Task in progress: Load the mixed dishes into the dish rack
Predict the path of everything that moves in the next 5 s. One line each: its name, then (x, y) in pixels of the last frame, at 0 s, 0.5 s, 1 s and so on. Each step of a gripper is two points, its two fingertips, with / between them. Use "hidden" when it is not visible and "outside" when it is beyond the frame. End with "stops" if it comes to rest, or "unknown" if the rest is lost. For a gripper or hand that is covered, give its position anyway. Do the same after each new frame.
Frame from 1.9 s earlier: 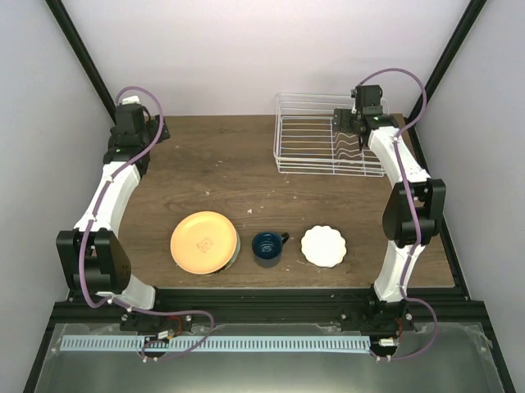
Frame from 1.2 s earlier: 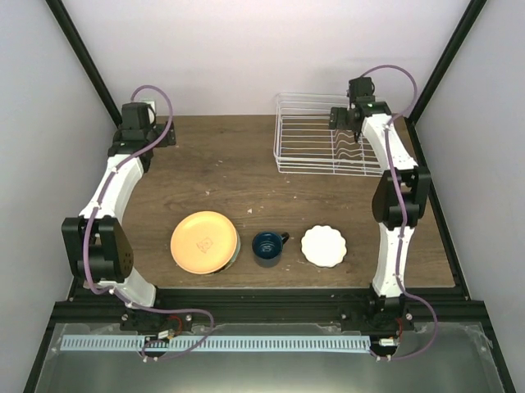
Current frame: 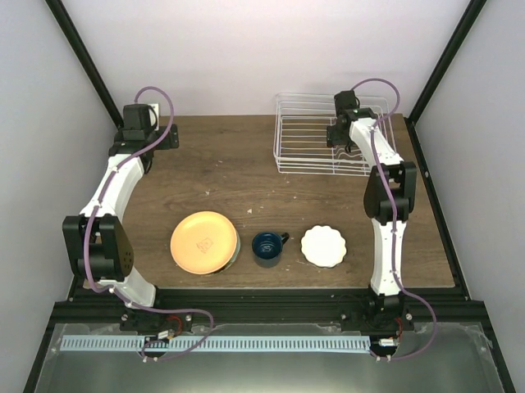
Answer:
white wire dish rack: (332, 136) (332, 136) (324, 137) (310, 146) (293, 160) (287, 169) (282, 176) stops
robot's left gripper: (143, 131)/(174, 130) (145, 134)/(175, 133) (148, 136)/(177, 135) (149, 137)/(179, 136) (150, 140)/(179, 139) (154, 141)/(183, 141) (156, 144)/(184, 143) (153, 145)/(183, 144) (152, 145)/(181, 144) (150, 150)/(179, 149) (145, 173)/(175, 169)
robot's right gripper: (337, 142)/(365, 141) (337, 152)/(364, 153) (328, 162)/(355, 163) (312, 174)/(339, 173) (298, 194)/(325, 190) (290, 203)/(317, 198) (286, 211)/(314, 206) (284, 212)/(312, 207) (285, 207)/(314, 201) (287, 170)/(318, 165) (301, 121)/(331, 122)

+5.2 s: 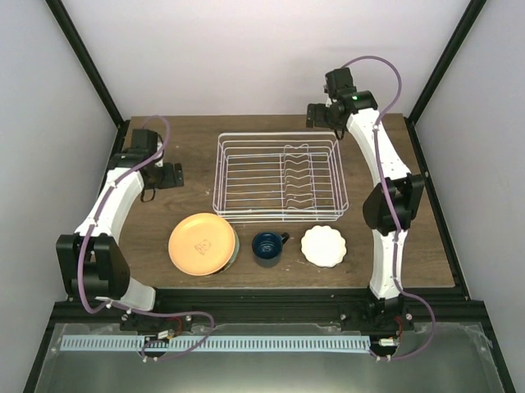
dark blue mug: (267, 248) (267, 248) (267, 248) (267, 248) (267, 248) (268, 250) (268, 248) (259, 224) (251, 189) (255, 166) (258, 155)
robot's left gripper: (150, 183)/(180, 179) (211, 195)/(238, 204) (237, 217)/(262, 233) (248, 229)/(270, 243) (250, 238)/(267, 248) (257, 242)/(262, 244) (256, 244)/(257, 245) (244, 213)/(246, 214) (238, 180)/(238, 181) (248, 161)/(249, 162) (252, 153)/(253, 153)
robot's right gripper: (309, 121)/(338, 123) (319, 123)/(349, 124) (340, 113)/(370, 118) (342, 116)/(372, 121) (341, 123)/(372, 127) (341, 124)/(372, 128) (341, 126)/(371, 130) (331, 130)/(360, 135) (308, 141)/(324, 150) (294, 142)/(302, 152) (278, 153)/(285, 162)

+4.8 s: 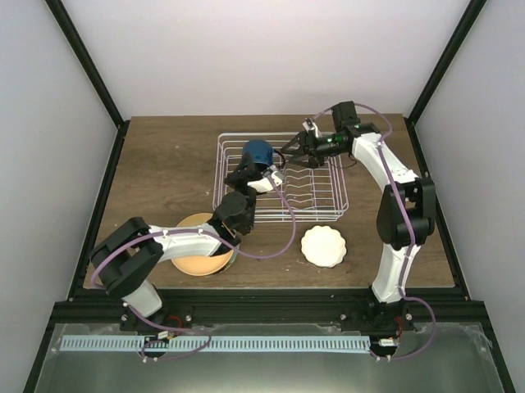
dark blue mug: (258, 155) (257, 154) (256, 154) (258, 158) (260, 160) (261, 160) (261, 156) (257, 153) (257, 146) (253, 155) (250, 162)
robot's left gripper: (250, 155)/(251, 155) (253, 153)/(254, 154) (247, 155)/(248, 156) (249, 159)/(250, 159) (251, 161)/(252, 161) (253, 160)/(254, 161) (252, 157)/(253, 157) (235, 150)/(254, 161) (216, 158)/(246, 171) (171, 130)/(206, 132) (168, 131)/(201, 128)
robot's right gripper: (281, 152)/(289, 161) (279, 151)/(287, 159) (292, 141)/(300, 149) (281, 143)/(287, 151) (273, 152)/(279, 159) (273, 155)/(277, 160) (275, 154)/(276, 156) (270, 149)/(271, 151) (269, 140)/(270, 141) (260, 149)/(262, 149) (259, 160)/(262, 159)

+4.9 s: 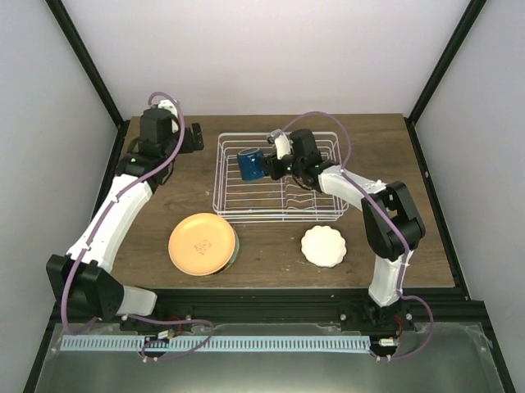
dark blue mug: (252, 164) (239, 153) (235, 154) (236, 156) (237, 159) stops
robot's left gripper: (167, 130)/(200, 127) (169, 133)/(201, 131) (165, 135)/(196, 132) (165, 137)/(196, 134) (166, 139)/(197, 137) (170, 141)/(200, 139) (187, 147)/(217, 150) (249, 174)/(273, 191) (292, 212)/(309, 235) (300, 228)/(315, 248) (298, 232)/(314, 250)
robot's right gripper: (259, 162)/(262, 161) (248, 154)/(250, 152) (242, 156)/(244, 154) (243, 159)/(245, 158) (242, 160)/(248, 156) (240, 167)/(250, 157) (264, 150)/(279, 143) (352, 121)/(368, 128) (369, 127)/(385, 136) (372, 125)/(389, 134) (375, 129)/(393, 137)

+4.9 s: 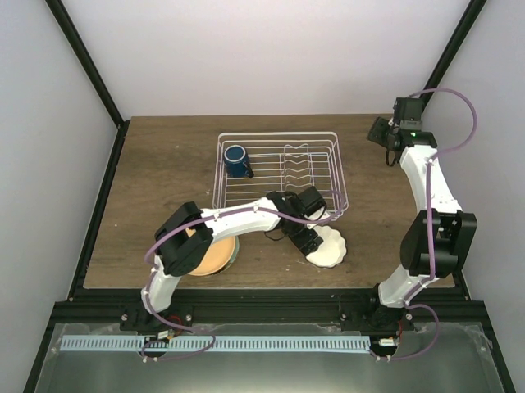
white scalloped bowl: (323, 246) (323, 248) (324, 255) (319, 232) (295, 197) (263, 162) (268, 157) (268, 154) (267, 156) stops
robot's left gripper: (298, 231)/(314, 249) (303, 236)/(313, 247) (308, 240)/(310, 242) (311, 230)/(312, 231) (281, 173)/(282, 174) (247, 150)/(248, 150) (252, 145)/(253, 145) (252, 141)/(253, 142) (252, 142)/(253, 143) (242, 144)/(251, 147) (228, 138)/(245, 140)
robot's right gripper: (375, 129)/(393, 137) (374, 134)/(392, 141) (374, 133)/(392, 141) (365, 130)/(393, 141) (347, 126)/(370, 133) (313, 135)/(325, 136) (289, 145)/(298, 144) (279, 151)/(284, 149) (280, 152)/(283, 152) (275, 155)/(278, 155) (275, 150)/(279, 151)

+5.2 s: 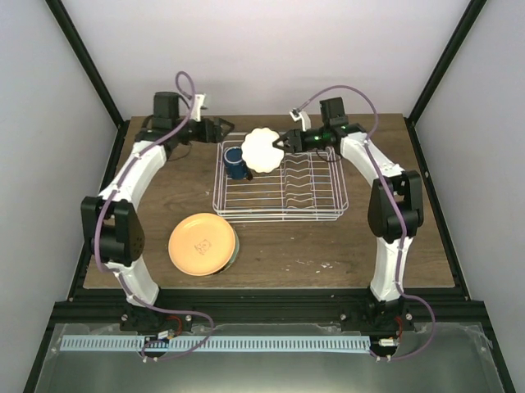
white scalloped bowl: (263, 150) (256, 169) (263, 173) (260, 182) (257, 192) (256, 196) (253, 205) stops
robot's left gripper: (215, 124)/(233, 126) (191, 114)/(211, 115) (192, 125)/(212, 126) (191, 131)/(212, 132) (191, 131)/(212, 132) (191, 131)/(212, 132) (193, 132)/(213, 133) (174, 143)/(199, 140) (160, 205)/(187, 192) (160, 248)/(188, 233) (161, 263)/(187, 247)
robot's right gripper: (273, 145)/(278, 144) (254, 164)/(263, 157) (263, 169)/(271, 159) (261, 176)/(265, 166) (258, 191)/(262, 177) (254, 202)/(261, 181) (254, 207)/(264, 186) (252, 182)/(268, 164) (276, 120)/(296, 116) (287, 131)/(305, 129) (290, 132)/(308, 130)

